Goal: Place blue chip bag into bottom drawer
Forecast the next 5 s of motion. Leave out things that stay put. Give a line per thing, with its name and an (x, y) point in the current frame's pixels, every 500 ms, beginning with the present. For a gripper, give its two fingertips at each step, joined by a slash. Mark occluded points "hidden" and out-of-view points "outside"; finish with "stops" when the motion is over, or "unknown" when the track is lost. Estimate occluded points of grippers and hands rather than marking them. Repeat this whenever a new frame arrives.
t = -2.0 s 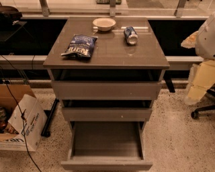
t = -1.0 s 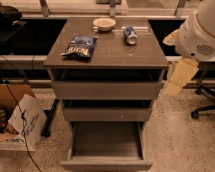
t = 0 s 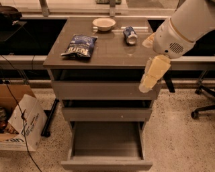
blue chip bag: (80, 46) (80, 46) (80, 46) (80, 46) (80, 46) (80, 46) (80, 46) (80, 46) (80, 45) (78, 44) (77, 42)
robot gripper: (143, 90)/(143, 44) (132, 86)/(141, 44) (115, 74)/(131, 40) (103, 63)/(121, 35) (97, 59)/(115, 33) (90, 60)/(110, 37) (79, 60)/(99, 40) (72, 58)/(92, 41) (71, 54)/(87, 40) (74, 48)/(84, 39) (77, 42)/(82, 38)

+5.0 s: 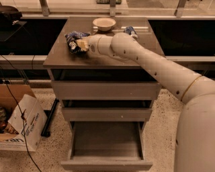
blue chip bag: (77, 42) (79, 41) (85, 54) (92, 74) (99, 94) (99, 112) (96, 123) (99, 125) (101, 126) (104, 130) (107, 134)
robot gripper: (77, 42)/(82, 38) (80, 39)/(86, 35) (88, 50)/(93, 46) (97, 70)/(102, 65) (106, 89)/(111, 83) (104, 108)/(109, 103) (101, 120)/(106, 117) (103, 121)/(107, 118) (105, 123)/(109, 120) (108, 127)/(112, 125) (111, 131)/(114, 129)

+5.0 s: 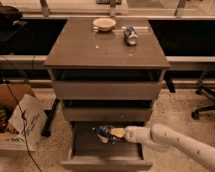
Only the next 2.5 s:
blue chip bag: (107, 134) (112, 137) (110, 137) (109, 139) (109, 142) (109, 146)
robot gripper: (111, 131)/(114, 129) (115, 134)/(118, 132) (112, 134)/(115, 133) (110, 136)/(113, 134) (110, 139)/(113, 137) (110, 143)/(113, 140)

